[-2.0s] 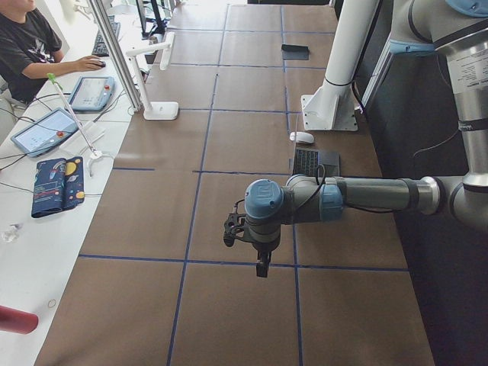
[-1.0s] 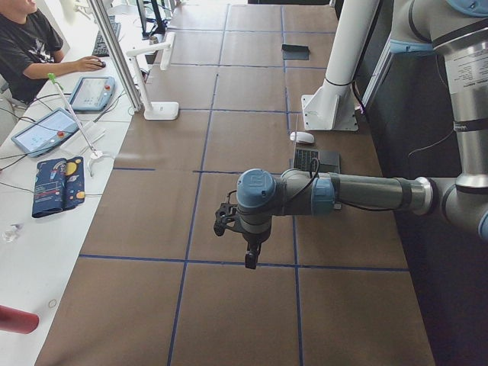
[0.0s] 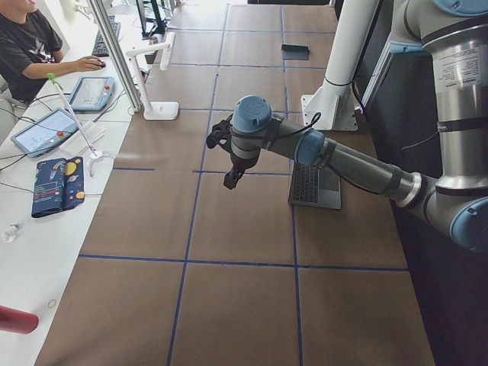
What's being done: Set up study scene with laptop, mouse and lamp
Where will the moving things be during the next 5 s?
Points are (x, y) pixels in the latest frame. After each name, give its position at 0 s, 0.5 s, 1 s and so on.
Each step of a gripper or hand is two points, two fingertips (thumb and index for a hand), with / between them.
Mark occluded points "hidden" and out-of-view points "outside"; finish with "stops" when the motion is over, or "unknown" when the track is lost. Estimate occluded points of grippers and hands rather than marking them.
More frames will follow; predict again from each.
grey laptop: (310, 171) (310, 171) (310, 171) (310, 171) (310, 171) (310, 171) (312, 168) (301, 162) (281, 154) (260, 147) (239, 136)
robot's left gripper: (232, 189)/(248, 167) (248, 153)/(267, 137) (260, 141)/(282, 132) (275, 137)/(297, 130) (281, 146)/(303, 141) (285, 149)/(301, 145) (291, 145)/(292, 145) (286, 143)/(287, 143) (270, 134)/(271, 134) (244, 118)/(245, 118) (217, 101)/(218, 101)

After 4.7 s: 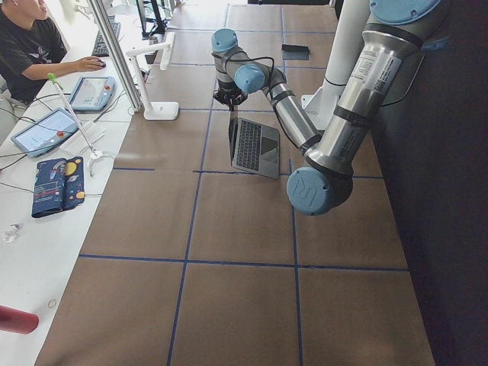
grey laptop: (251, 143) (230, 129) (209, 115) (203, 117) (196, 120) stops
hand (person's right) on the left: (98, 59)/(105, 63) (97, 59)/(105, 63) (97, 59)/(104, 63) (97, 59)/(104, 63) (97, 59)/(104, 63) (79, 55)/(86, 60) (60, 51)/(66, 56) (46, 49)/(52, 55) (45, 51)/(51, 57) stops
robot's left gripper: (232, 110)/(233, 110) (208, 96)/(209, 96) (188, 84)/(189, 84) (178, 88)/(179, 88) (177, 100)/(184, 101) (177, 107)/(196, 110) (193, 126)/(215, 126) (214, 167)/(234, 156) (225, 193)/(242, 178) stops
robot's right gripper: (261, 6)/outside (261, 6)/outside (261, 6)/outside (262, 6)/outside (262, 6)/outside (262, 6)/outside (259, 6)/outside (257, 10)/(255, 4) (259, 23)/(259, 17) (269, 35)/(269, 31) (279, 42)/(279, 37)

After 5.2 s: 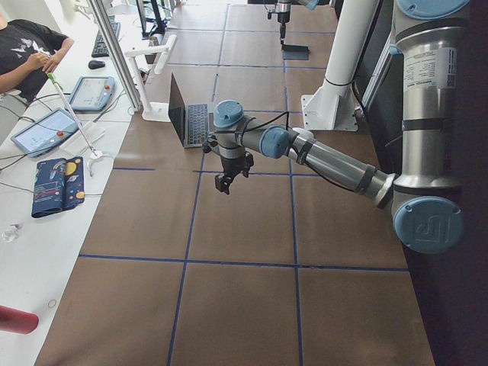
black mouse pad: (295, 52) (295, 52) (293, 52) (291, 52) (279, 58) (261, 67) (243, 76) (227, 82) (222, 83) (217, 84) (215, 84)
robot's left gripper: (228, 193)/(245, 178) (228, 192)/(245, 177) (228, 191)/(245, 176) (229, 192)/(246, 177) (229, 192)/(246, 177) (229, 192)/(246, 177) (230, 191)/(247, 175) (230, 190)/(248, 174) (230, 189)/(248, 173) (230, 185)/(247, 169) (230, 180)/(245, 164)
robot's right gripper: (282, 45)/(282, 40) (286, 49)/(286, 44) (287, 49)/(286, 47) (285, 48)/(285, 48) (273, 50)/(273, 50) (255, 59)/(255, 58) (236, 67)/(236, 67) (218, 77)/(218, 77) (209, 77)/(209, 77) (207, 78)/(211, 74) (210, 72)/(215, 66)

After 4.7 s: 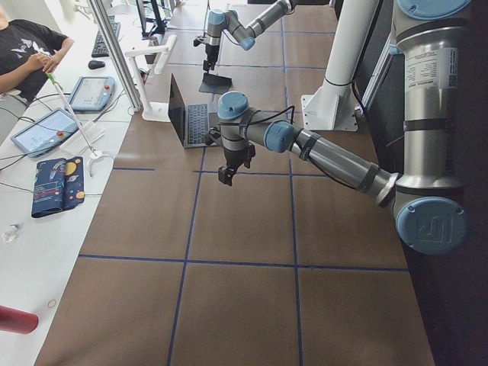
white computer mouse: hidden hidden hidden hidden (302, 135) (302, 135) (302, 135) (302, 135) (302, 134) (301, 133) (294, 126)
robot's left gripper: (230, 184)/(247, 168) (231, 174)/(244, 157) (240, 163)/(251, 147) (256, 152)/(264, 137) (277, 149)/(283, 135) (298, 142)/(304, 129) (301, 138)/(306, 125) (301, 139)/(307, 127) (303, 141)/(308, 130) (304, 140)/(307, 132) (302, 131)/(305, 122)
robot's right gripper: (208, 77)/(213, 71) (212, 66)/(216, 60) (224, 43)/(224, 37) (245, 19)/(242, 12) (260, 7)/outside stops

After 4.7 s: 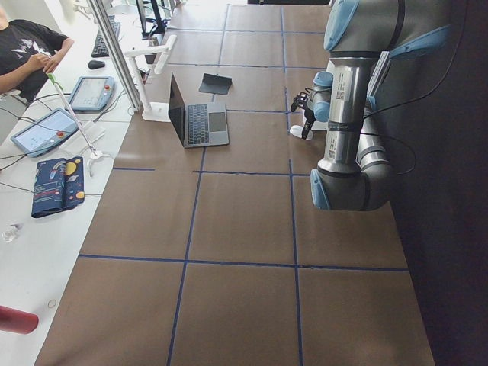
white computer mouse: (301, 133) (288, 121) (275, 109) (259, 98) (242, 89) (225, 80) stops
robot's left gripper: (304, 138)/(307, 130) (296, 126)/(300, 117) (279, 116)/(283, 107) (260, 104)/(263, 96) (242, 90)/(244, 84) (230, 84)/(231, 78) (228, 79)/(228, 73) (230, 78)/(229, 68) (229, 77)/(229, 66) (232, 86)/(235, 75) (239, 106)/(246, 95)

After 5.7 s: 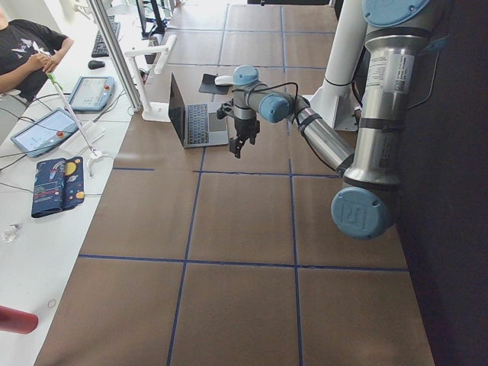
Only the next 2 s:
robot's left gripper: (239, 155)/(252, 142) (226, 200)/(241, 183) (226, 252)/(239, 227) (244, 278)/(254, 250) (249, 282)/(259, 254)

